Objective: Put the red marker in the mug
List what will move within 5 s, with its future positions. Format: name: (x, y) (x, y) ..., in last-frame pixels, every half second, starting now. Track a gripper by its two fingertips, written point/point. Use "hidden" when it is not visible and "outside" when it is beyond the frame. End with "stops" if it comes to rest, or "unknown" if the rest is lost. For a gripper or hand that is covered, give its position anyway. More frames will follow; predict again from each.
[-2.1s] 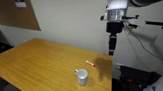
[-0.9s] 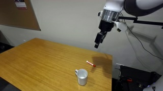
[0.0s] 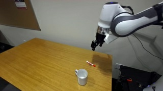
gripper: (100, 46)/(93, 50) (101, 49)/(95, 53) (100, 51)/(94, 55) (99, 53)/(94, 57) (99, 53)/(95, 58) (98, 56)/(94, 61) (97, 59)/(92, 63) (95, 60)/(91, 64) (94, 61)/(90, 65) (92, 62)/(90, 64) (91, 63)/(90, 64)

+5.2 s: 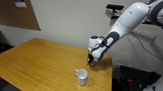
red and white marker: (91, 64) (92, 63) (92, 59) (91, 55) (88, 50) (86, 47) (85, 44) (84, 41) (83, 41) (80, 44) (77, 47)
gripper: (91, 63)/(90, 64) (91, 62)/(90, 63) (92, 58)/(91, 59) (91, 54)/(90, 55) (88, 49)/(87, 51) (84, 42)/(83, 43) (82, 37)/(81, 38) (84, 40)/(82, 40) (83, 40)/(82, 41) (81, 42)/(79, 43) (77, 46)/(75, 47)

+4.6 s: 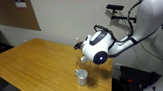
red and white marker: (79, 44) (77, 48) (79, 53) (81, 57) (82, 61) (82, 66) hidden hidden (82, 78) stops
gripper: (80, 43)/(78, 44) (77, 47)/(75, 47) (79, 51)/(77, 52) (81, 55)/(79, 55) (82, 59)/(80, 60) (82, 65)/(80, 66) (82, 66)/(79, 68) (85, 64)/(76, 69) (84, 57)/(74, 62) (81, 54)/(72, 59) (81, 57)/(73, 62)

